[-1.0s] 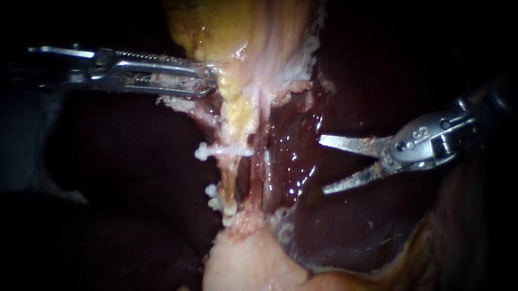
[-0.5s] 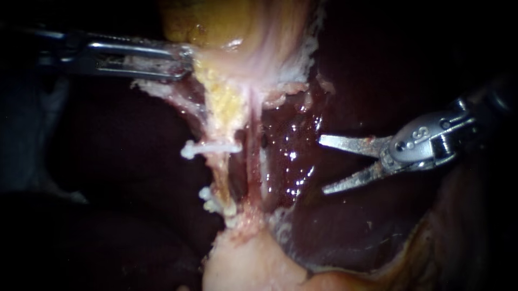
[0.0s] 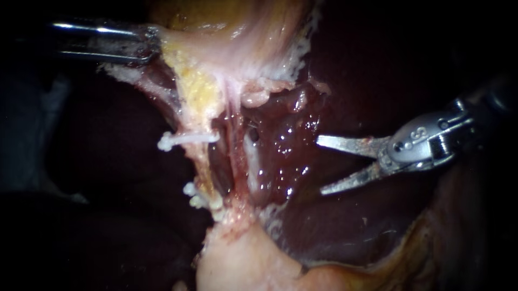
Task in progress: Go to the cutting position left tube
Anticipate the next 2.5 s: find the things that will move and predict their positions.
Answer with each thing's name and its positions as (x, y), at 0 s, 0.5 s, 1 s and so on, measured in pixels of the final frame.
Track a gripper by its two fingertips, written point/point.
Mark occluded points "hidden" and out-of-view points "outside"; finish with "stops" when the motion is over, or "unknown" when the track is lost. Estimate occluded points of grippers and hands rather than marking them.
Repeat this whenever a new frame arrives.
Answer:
right gripper: (317, 140)/(321, 192) (257, 160)/(254, 210) (215, 161)/(213, 206) (212, 153)/(210, 194) (189, 159)/(177, 196) (150, 158)/(144, 196)

